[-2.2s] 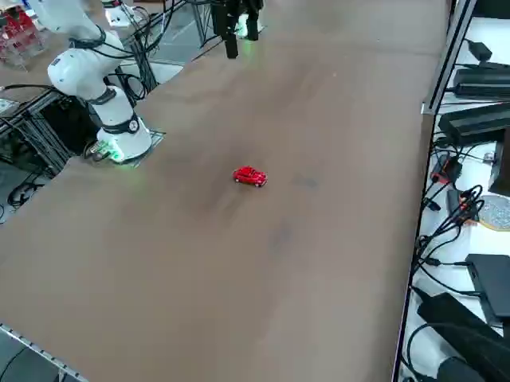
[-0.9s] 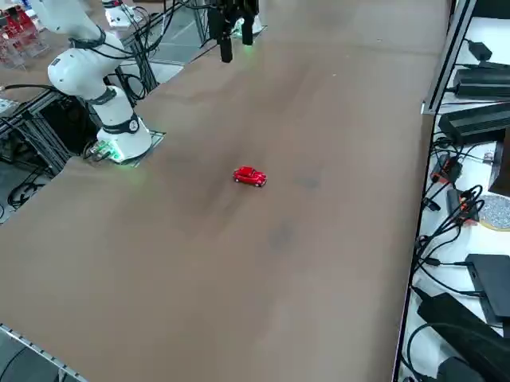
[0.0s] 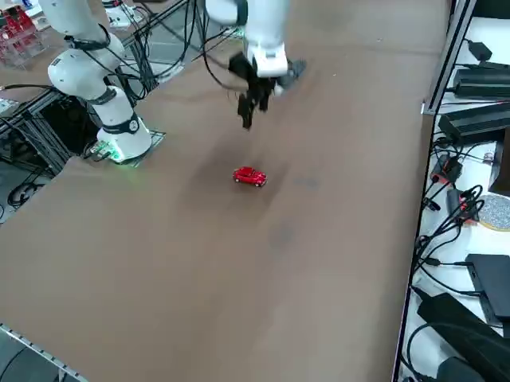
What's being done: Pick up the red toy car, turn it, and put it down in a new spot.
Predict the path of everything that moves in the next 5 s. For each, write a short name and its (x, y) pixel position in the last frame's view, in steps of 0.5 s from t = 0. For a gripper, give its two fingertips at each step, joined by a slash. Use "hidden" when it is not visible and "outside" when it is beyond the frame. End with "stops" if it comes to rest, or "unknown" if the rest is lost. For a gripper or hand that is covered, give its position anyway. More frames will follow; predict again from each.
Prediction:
red toy car: (249, 177) (249, 177) (249, 177) (249, 177) (250, 176) (251, 174) (257, 168) (267, 158) (273, 162) (265, 211) (256, 261)
gripper: (246, 128)/(262, 111) (251, 163)/(264, 145) (246, 172)/(258, 154) (244, 181)/(256, 162) (243, 185)/(255, 168) (246, 182)/(253, 172) (249, 175)/(256, 164) (257, 151)/(269, 141) (266, 164)/(283, 156) (258, 212)/(278, 209) (248, 265)/(269, 268)

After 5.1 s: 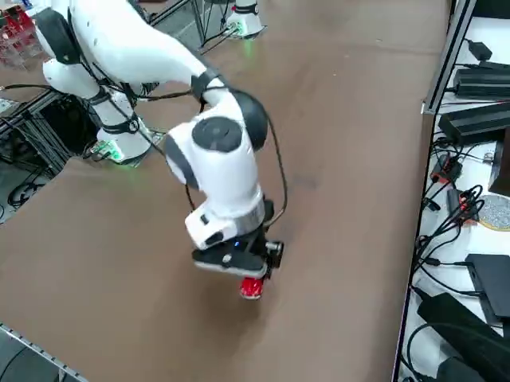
red toy car: (254, 273) (244, 300) (240, 314) (242, 316) stops
gripper: (244, 273)/(265, 277) (231, 304)/(251, 309) (230, 316)/(249, 322) (231, 317)/(250, 322) (231, 316)/(250, 323) (230, 314)/(254, 322) (226, 310)/(259, 322) (218, 294)/(255, 302) (196, 220)/(237, 219) (234, 155)/(273, 145) (260, 100)/(290, 85)

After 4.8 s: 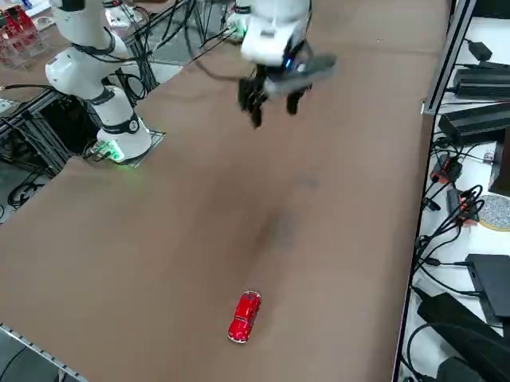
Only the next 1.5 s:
gripper: (256, 125)/(291, 113) (251, 81)/(272, 61) (250, 64)/(262, 45) (237, 62)/(250, 46)

